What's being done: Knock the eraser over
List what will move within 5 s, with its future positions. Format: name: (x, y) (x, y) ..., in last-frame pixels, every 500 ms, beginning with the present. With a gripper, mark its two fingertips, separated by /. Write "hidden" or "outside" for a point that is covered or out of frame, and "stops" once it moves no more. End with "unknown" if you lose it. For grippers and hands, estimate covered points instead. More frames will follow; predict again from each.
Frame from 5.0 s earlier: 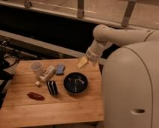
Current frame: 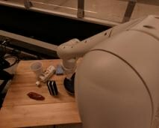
robot's right gripper: (68, 77)/(69, 77) (67, 79)/(68, 79) (67, 81)/(68, 80) (66, 82)/(66, 81) (63, 84)/(64, 84) (62, 81)/(62, 80) (61, 82)/(62, 82) (62, 84)/(63, 83) (62, 84)/(63, 83) (61, 85)/(62, 85) (60, 85)/(61, 85)

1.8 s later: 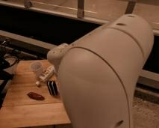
robot's right gripper: (64, 84)/(65, 83) (62, 82)/(63, 82) (61, 81)/(61, 81) (62, 83)/(62, 83) (62, 84)/(63, 84) (62, 85)/(62, 84) (61, 85)/(62, 85) (60, 85)/(61, 85) (60, 85)/(60, 85) (58, 85)/(60, 84) (57, 85)/(58, 84)

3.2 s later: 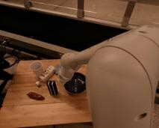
robot's right gripper: (60, 85)/(61, 85) (60, 86)/(61, 85) (58, 86)/(59, 85) (58, 85)/(59, 84) (57, 85)/(58, 84) (56, 85)/(57, 83) (55, 84)/(56, 83) (55, 83)/(56, 82) (57, 81)/(58, 80) (55, 81)/(56, 79) (56, 79)/(56, 78)

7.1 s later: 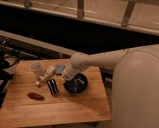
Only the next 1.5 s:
black and white striped eraser: (53, 87) (53, 86) (55, 83) (57, 80)
small blue block: (60, 70) (60, 70) (61, 67) (61, 65)
robot's right gripper: (58, 83)/(59, 81) (53, 87)/(54, 85) (49, 82)/(50, 81) (52, 80)/(53, 78)

